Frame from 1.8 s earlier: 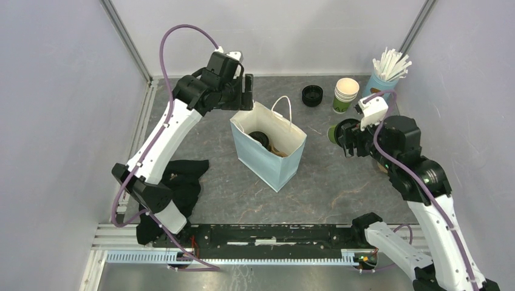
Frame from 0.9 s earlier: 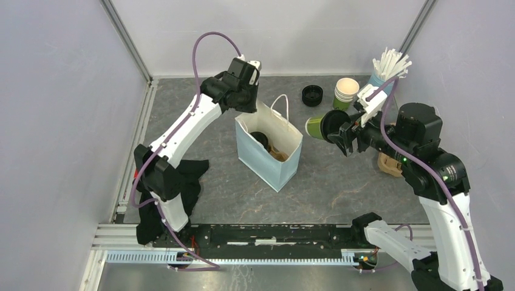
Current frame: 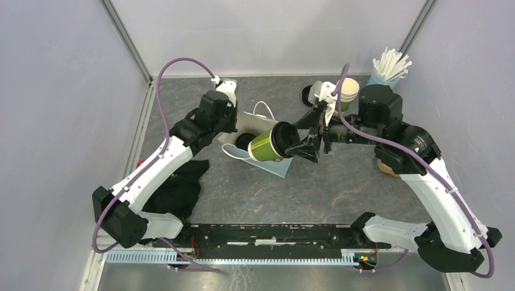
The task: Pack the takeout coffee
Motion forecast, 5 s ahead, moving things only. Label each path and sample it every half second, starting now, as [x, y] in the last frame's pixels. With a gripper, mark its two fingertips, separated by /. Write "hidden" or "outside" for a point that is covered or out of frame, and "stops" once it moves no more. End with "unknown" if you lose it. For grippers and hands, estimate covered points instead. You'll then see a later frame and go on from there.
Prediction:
light blue paper bag: [256, 145] [249, 149] [247, 151] [247, 151] [249, 152] [245, 154] [243, 156] stops
green cup with black lid: [273, 143] [256, 160] hidden hidden hidden hidden hidden hidden hidden hidden hidden
robot's left gripper: [235, 119]/[235, 119] [232, 120]/[232, 120] [231, 121]/[231, 121] [229, 123]/[229, 123] [224, 128]/[224, 128] [219, 130]/[219, 130] [216, 141]/[216, 141] [214, 143]/[214, 143] [216, 148]/[216, 148] stops
robot's right gripper: [286, 149]/[291, 127] [257, 170]/[264, 147] [264, 172]/[273, 149] [250, 168]/[261, 146] [252, 166]/[259, 144] [254, 166]/[257, 144] [255, 159]/[257, 139] [260, 167]/[259, 148] [260, 162]/[259, 143] [263, 161]/[261, 142] [259, 158]/[257, 139]

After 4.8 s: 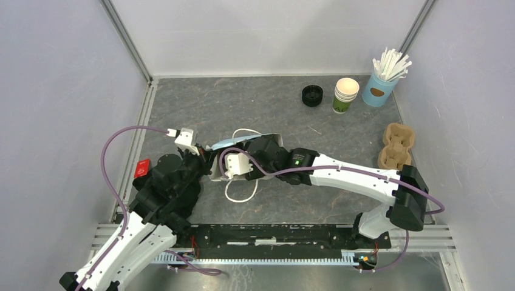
light blue paper bag: [245, 158] [245, 158] [245, 158] [244, 157] [244, 157] [246, 161] [249, 166] stops
robot's left gripper: [217, 150]/[217, 150] [217, 150]/[217, 150] [217, 150]/[217, 150] [216, 151]/[216, 151] [215, 152]/[215, 152] [218, 151]/[218, 151] [227, 157]/[227, 157] [227, 156]/[227, 156] [224, 155]/[224, 155] stops
robot's right gripper: [261, 159]/[259, 141] [259, 159]/[257, 140] [261, 162]/[258, 143] [257, 160]/[255, 141] [256, 159]/[254, 141] [256, 159]/[253, 140] [265, 180]/[265, 160] [267, 182]/[269, 163] [260, 179]/[262, 160] [258, 175]/[260, 157] [256, 172]/[259, 154]

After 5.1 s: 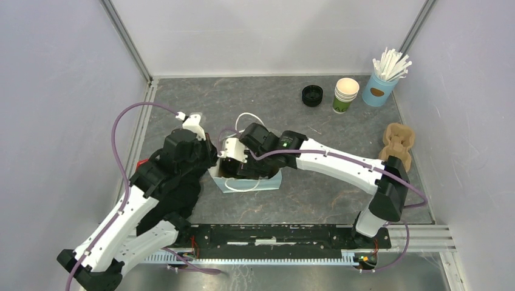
light blue paper bag: [245, 166] [246, 160] [246, 157] [247, 160] [250, 162] [252, 162] [254, 161] stops
black-lidded coffee cup: [230, 167] [231, 162] [232, 159] [235, 159] [238, 158] [239, 159] [240, 160] [241, 161] stops
robot's left gripper: [221, 152]/[221, 152] [222, 133]/[222, 133] [220, 142]/[220, 142] [221, 144]/[221, 144] [222, 145]/[222, 145] [225, 146]/[225, 146] [226, 147]/[226, 147] stops
robot's right gripper: [257, 173]/[259, 155] [254, 161]/[259, 141] [258, 164]/[262, 145] [263, 169]/[267, 149] [268, 173]/[271, 154] [269, 172]/[272, 153] [270, 169]/[273, 150] [272, 169]/[275, 151] [268, 167]/[271, 148] [270, 169]/[274, 150] [273, 167]/[278, 149]

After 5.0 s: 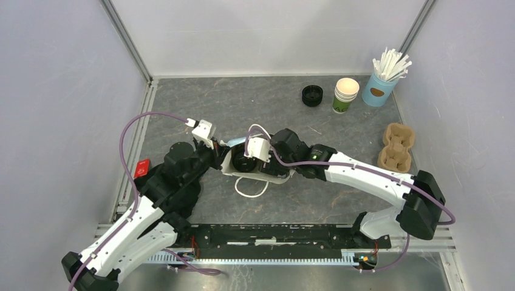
light blue paper bag: [257, 159] [254, 158] [251, 160] [250, 163] [251, 166] [254, 171] [253, 173] stops
black-lidded coffee cup: [244, 161] [240, 160] [238, 164] [237, 168] hidden hidden hidden [240, 177] stops
robot's left gripper: [229, 145]/[229, 145] [225, 141]/[225, 141] [225, 144]/[225, 144] [225, 145]/[225, 145] [223, 146]/[223, 146] [222, 146]/[225, 146] [223, 144]/[224, 144] [220, 137]/[223, 137] [210, 140]/[228, 138] [192, 129]/[213, 128] [186, 126]/[211, 127]
robot's right gripper: [273, 167]/[278, 148] [267, 157]/[272, 139] [266, 171]/[273, 155] [257, 172]/[266, 156] [259, 173]/[269, 157] [258, 173]/[271, 153] [254, 165]/[269, 145] [249, 141]/[267, 120] [278, 108]/[306, 91] [330, 85]/[363, 81] [359, 73]/[382, 77]

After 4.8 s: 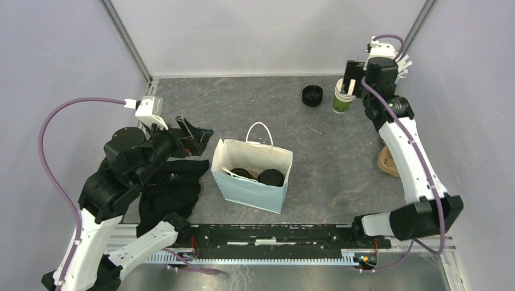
white wrapped straw: [390, 71] [390, 71] [389, 70] [386, 69] [387, 68] [392, 66] [402, 62] [396, 64] [337, 97] [291, 132] [259, 143]
robot's left gripper: [189, 129]/[212, 129] [187, 115]/[213, 117] [193, 108]/[220, 109] [194, 105]/[222, 107] [194, 102]/[222, 104] [192, 101]/[220, 102] [190, 100]/[218, 102] [182, 104]/[209, 106] [188, 107]/[214, 112] [194, 109]/[219, 115] [193, 109]/[218, 115]
robot's right gripper: [348, 81]/[375, 84] [383, 72]/[390, 74] [386, 70]/[391, 71] [382, 71]/[388, 71] [385, 70]/[385, 70] [397, 52]/[397, 52] [409, 34]/[409, 34] [419, 11]/[419, 11] [338, 61]/[338, 61] [279, 98]/[279, 98] [245, 109]/[245, 109]

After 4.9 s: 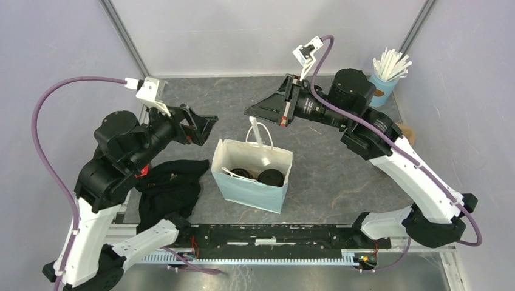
white wrapped straw: [259, 141] [254, 159] [250, 174] [251, 170] stops
white wrapped straw: [385, 69] [385, 69] [385, 69] [385, 69] hidden hidden hidden [381, 69] [384, 66] [379, 59] [316, 78]
robot's left gripper: [192, 109]/[217, 115] [194, 108]/[219, 115] [191, 108]/[216, 115] [191, 109]/[216, 115] [189, 107]/[215, 112] [191, 102]/[219, 105] [195, 99]/[223, 101] [195, 97]/[223, 100] [193, 98]/[221, 100] [182, 102]/[210, 105] [179, 104]/[206, 109]
robot's right gripper: [245, 109]/[245, 109] [248, 120]/[248, 120] [245, 137]/[245, 137] [267, 117]/[273, 114] [362, 70]/[374, 73] [371, 77]/[382, 76] [378, 70]/[386, 69] [377, 72]/[384, 72] [385, 68]/[386, 68] [408, 40]/[408, 40] [353, 40]/[353, 40]

